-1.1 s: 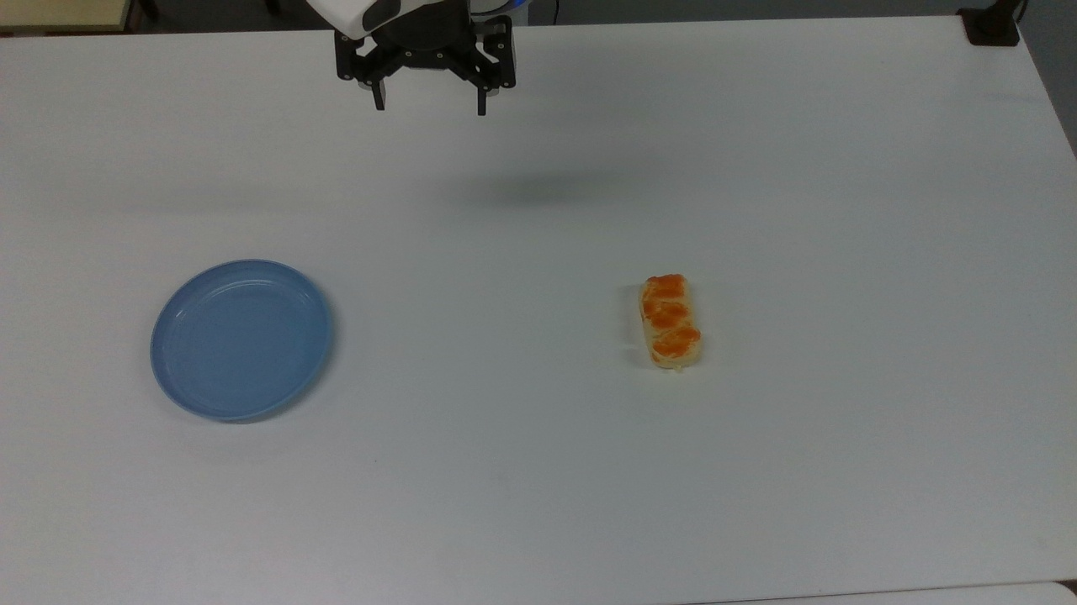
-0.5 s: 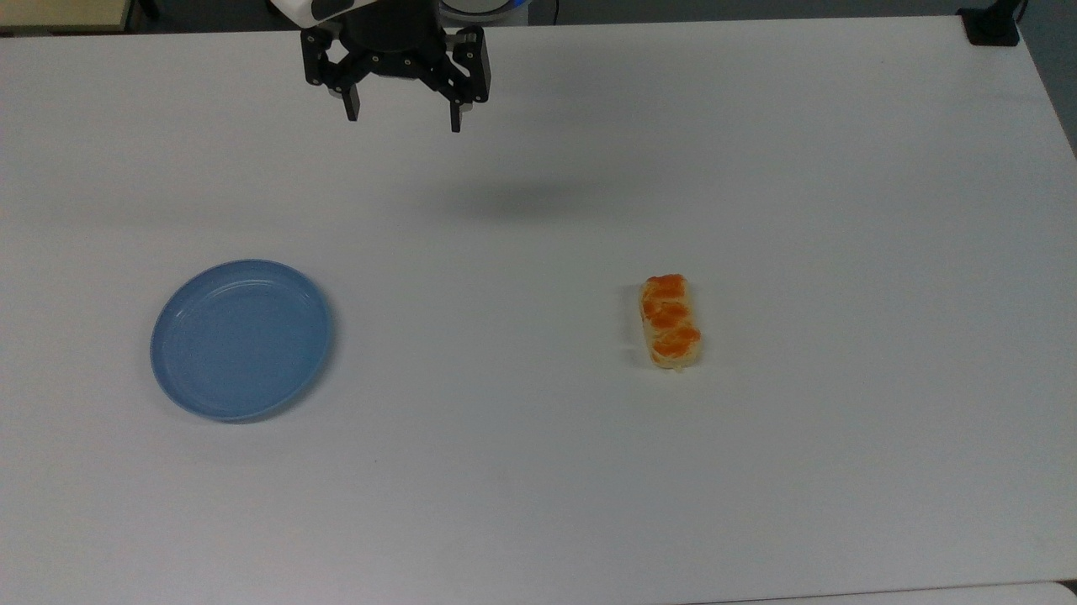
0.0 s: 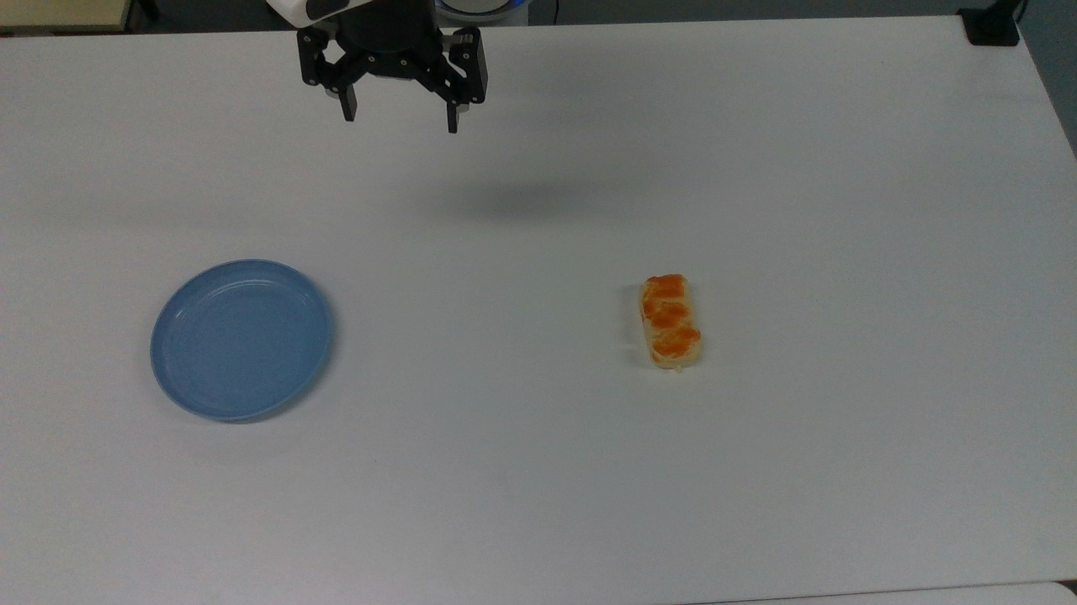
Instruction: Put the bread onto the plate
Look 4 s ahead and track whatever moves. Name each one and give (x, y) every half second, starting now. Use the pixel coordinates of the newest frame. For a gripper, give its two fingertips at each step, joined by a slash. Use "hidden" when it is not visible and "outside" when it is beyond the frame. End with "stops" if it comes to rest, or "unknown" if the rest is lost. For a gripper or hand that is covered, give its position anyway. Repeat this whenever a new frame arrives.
golden bread: (670, 321) (670, 321) (670, 321) (671, 326) (494, 303) (278, 316) (227, 342) stops
gripper: (355, 113)/(452, 125) (520, 175)/(606, 169) (635, 285)/(710, 278) (648, 322)/(698, 318) (527, 284)/(573, 281) (196, 295)/(247, 300) (206, 335)/(259, 340) (195, 292)/(281, 306) (333, 121)/(430, 134)

